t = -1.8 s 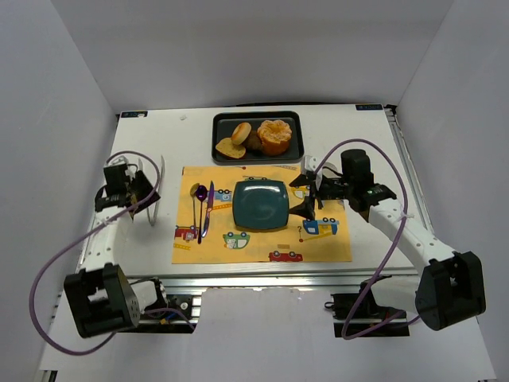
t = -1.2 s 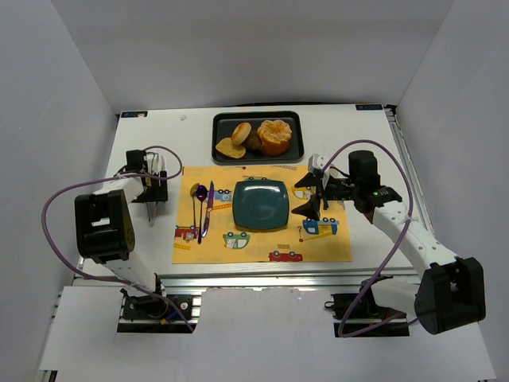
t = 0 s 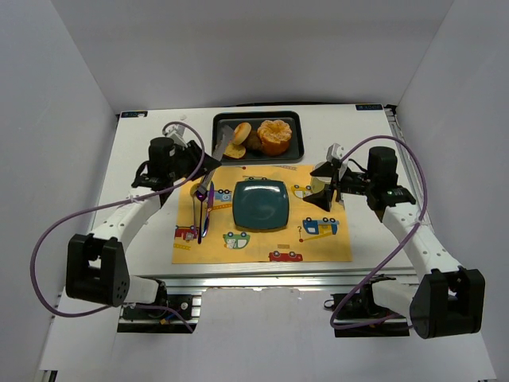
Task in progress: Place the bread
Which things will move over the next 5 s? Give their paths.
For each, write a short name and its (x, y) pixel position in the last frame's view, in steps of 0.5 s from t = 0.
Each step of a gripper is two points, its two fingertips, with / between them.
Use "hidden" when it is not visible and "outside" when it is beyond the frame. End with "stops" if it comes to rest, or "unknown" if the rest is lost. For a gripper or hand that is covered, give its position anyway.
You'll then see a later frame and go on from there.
metal tongs: (215, 159) (236, 157) (247, 153) (249, 154) (251, 154) (253, 152) (254, 150) (254, 152) stops
robot's left gripper: (215, 166)/(220, 163) (238, 161)/(243, 157) (249, 159)/(253, 153) (251, 161)/(255, 154) (254, 162)/(259, 155) (254, 161)/(259, 153) stops

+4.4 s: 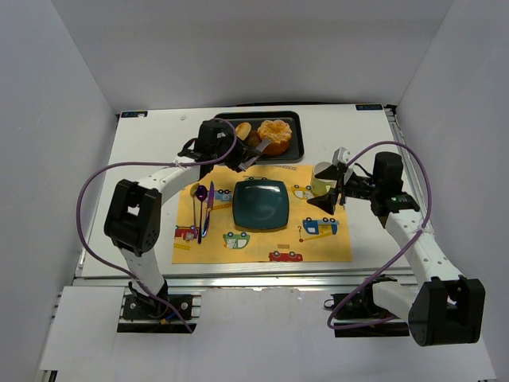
large orange bread: (274, 137) (275, 136) (276, 136) (277, 135) (280, 133) (281, 127) (279, 135) (270, 170) (268, 185) (266, 189) (265, 192)
metal tongs: (255, 154) (256, 154) (257, 154) (259, 149) (260, 142) (260, 140) (253, 152) (242, 186) (237, 199) (236, 205) (233, 210)
robot's left gripper: (256, 162)/(260, 153) (257, 159)/(261, 152) (259, 158)/(261, 155) (260, 154)/(262, 152) (263, 146)/(264, 143) (262, 143)/(264, 141) (251, 160)/(252, 157) (241, 195)/(243, 192) (238, 206)/(240, 204) (237, 210)/(239, 208) (232, 217)/(234, 214)

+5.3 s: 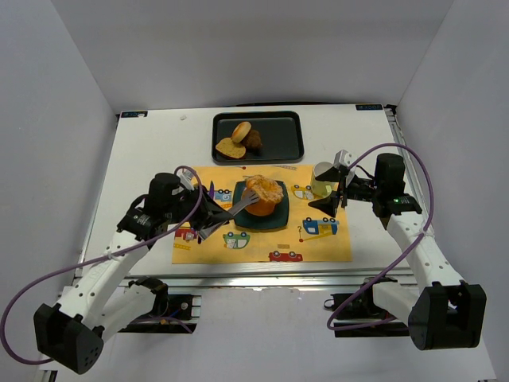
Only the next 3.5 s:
metal tongs: (228, 216) (225, 219) (222, 221) (218, 190) (183, 182) (148, 203) (150, 200) (156, 204)
robot's left gripper: (230, 220)/(233, 217) (226, 226)/(231, 220) (223, 227)/(228, 222) (219, 191)/(221, 190) (181, 194)/(184, 195) (156, 203)/(158, 203) (147, 209)/(162, 207) (141, 196)/(158, 191)
robot's right gripper: (308, 202)/(315, 178) (308, 203)/(315, 178) (308, 203)/(315, 178) (308, 203)/(315, 178) (306, 207)/(311, 181) (303, 211)/(306, 184) (302, 209)/(305, 184) (305, 187)/(319, 170)

